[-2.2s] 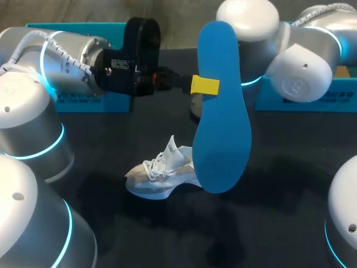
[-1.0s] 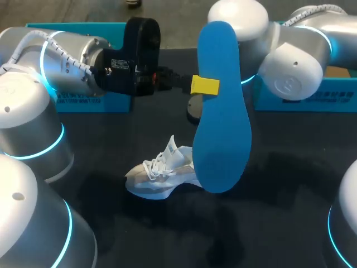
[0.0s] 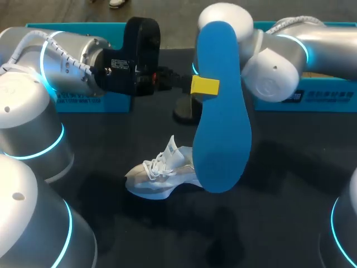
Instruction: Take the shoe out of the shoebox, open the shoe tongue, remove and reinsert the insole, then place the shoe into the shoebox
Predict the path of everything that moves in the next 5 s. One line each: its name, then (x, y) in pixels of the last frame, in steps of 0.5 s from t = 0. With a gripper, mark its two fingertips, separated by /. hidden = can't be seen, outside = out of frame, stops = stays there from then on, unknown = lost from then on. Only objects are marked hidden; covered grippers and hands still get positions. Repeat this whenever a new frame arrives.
white sneaker: (172, 172) (172, 172) (172, 172) (172, 171) (172, 171) (171, 170) (173, 160) (181, 151) (191, 145) (189, 146) (185, 146)
robot's right gripper: (203, 154)/(201, 130) (199, 165)/(197, 142) (198, 161)/(197, 151) (196, 156)/(196, 155) (196, 156)/(196, 155) (196, 156)/(196, 155) (200, 157)/(201, 156) (203, 152)/(204, 151) (211, 154)/(212, 153) (206, 155)/(207, 155) (200, 157)/(202, 157)

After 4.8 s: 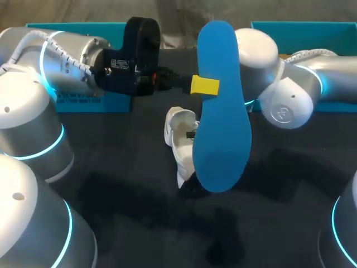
blue and black insole: (221, 111) (221, 111) (221, 111) (221, 111) (221, 112) (213, 106) (194, 94) (180, 91) (178, 88) (177, 91) (180, 85)
robot's left gripper: (219, 86)/(219, 86) (219, 86)/(219, 86) (219, 86)/(219, 86) (219, 86)/(219, 86) (219, 86)/(218, 87) (215, 88)/(215, 89) (193, 86)/(193, 87) (183, 88)/(182, 89) (180, 85)/(179, 87) (179, 90)/(178, 92) (179, 83)/(178, 85)
robot's right gripper: (203, 156)/(204, 156) (197, 159)/(198, 159) (184, 157)/(204, 158) (191, 147)/(218, 150) (193, 147)/(221, 151) (198, 124)/(221, 136) (216, 96)/(230, 116) (223, 74)/(231, 101) (226, 61)/(229, 91) stops

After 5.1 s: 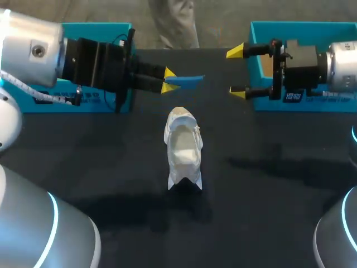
blue and black insole: (181, 83) (181, 81) (182, 80) (192, 80) (198, 79) (197, 75) (196, 80) (193, 86) (190, 91) (188, 95) (186, 98)
robot's left gripper: (179, 83)/(179, 85) (177, 88)/(177, 90) (178, 84)/(178, 85) (190, 86)/(190, 87) (196, 83)/(196, 84) (197, 80)/(196, 86) (185, 67)/(176, 94) (170, 55)/(153, 83) (178, 47)/(151, 71) (183, 45)/(149, 61) (187, 46)/(148, 53)
robot's right gripper: (227, 57)/(230, 88) (231, 47)/(231, 80) (223, 45)/(224, 77) (207, 59)/(208, 75) (202, 66)/(202, 74) (199, 71)/(200, 72) (201, 76)/(201, 77) (196, 82)/(196, 83) (192, 88)/(193, 89) (190, 94)/(191, 95) (188, 94)/(189, 95)

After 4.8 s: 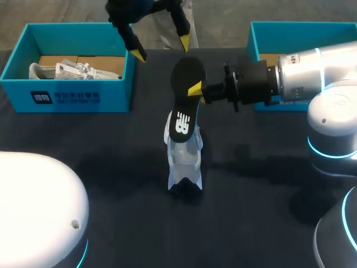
blue and black insole: (186, 98) (185, 98) (185, 98) (186, 98) (188, 97) (194, 97) (197, 91) (199, 87) (195, 85) (185, 87) (181, 88)
robot's left gripper: (184, 48)/(147, 58) (186, 45)/(147, 48) (192, 44)/(153, 46) (199, 44)/(161, 49) (179, 59)/(144, 67) (167, 60)/(138, 76) (165, 61)/(146, 85) (167, 61)/(158, 88) (174, 60)/(173, 84) (183, 64)/(184, 77) (188, 67)/(189, 77)
robot's right gripper: (189, 94)/(189, 95) (187, 94)/(188, 95) (187, 94)/(188, 95) (188, 95)/(188, 96) (191, 93)/(191, 94) (196, 92)/(197, 94) (202, 86)/(202, 87) (201, 82)/(201, 84) (197, 81)/(197, 82) (188, 82)/(188, 83) (183, 83)/(184, 84)

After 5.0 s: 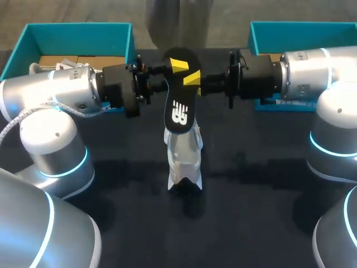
blue and black insole: (181, 88) (181, 86) (182, 86) (182, 86) (182, 87) (181, 88) (177, 90) (174, 92) (163, 97) (153, 104) (148, 114)
robot's left gripper: (188, 67)/(189, 77) (189, 71)/(189, 80) (187, 73)/(187, 78) (187, 75)/(187, 77) (186, 76)/(186, 78) (186, 76)/(186, 78) (186, 76)/(186, 78) (181, 81)/(181, 84) (172, 91)/(172, 93) (165, 103)/(165, 106) (162, 116)/(162, 118)
robot's right gripper: (183, 83)/(184, 84) (184, 81)/(184, 82) (184, 80)/(184, 81) (185, 74)/(187, 85) (205, 71)/(210, 99) (230, 81)/(236, 108) (233, 81)/(238, 109) (234, 92)/(239, 120) (229, 112)/(238, 140) (223, 128)/(234, 155) (220, 140)/(230, 167)

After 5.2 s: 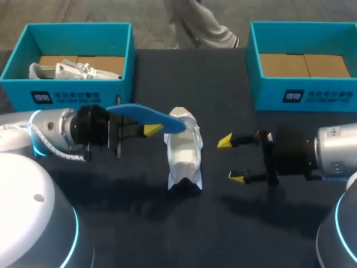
blue and black insole: (147, 118) (150, 132) (149, 134) (149, 134) (149, 134) (149, 134) (148, 135) (151, 136) (154, 138) (156, 138) (157, 137)
robot's left gripper: (161, 121)/(161, 123) (165, 136)/(165, 138) (163, 136)/(163, 138) (163, 136)/(163, 138) (163, 136)/(163, 138) (163, 136)/(163, 138) (162, 136)/(162, 139) (160, 138)/(160, 140) (164, 139)/(164, 141) (165, 141)/(165, 143) (167, 138)/(167, 141)
robot's right gripper: (219, 146)/(229, 173) (214, 152)/(224, 178) (212, 151)/(223, 178) (213, 151)/(223, 177) (209, 148)/(221, 170) (197, 147)/(210, 168) (193, 148)/(205, 169) stops

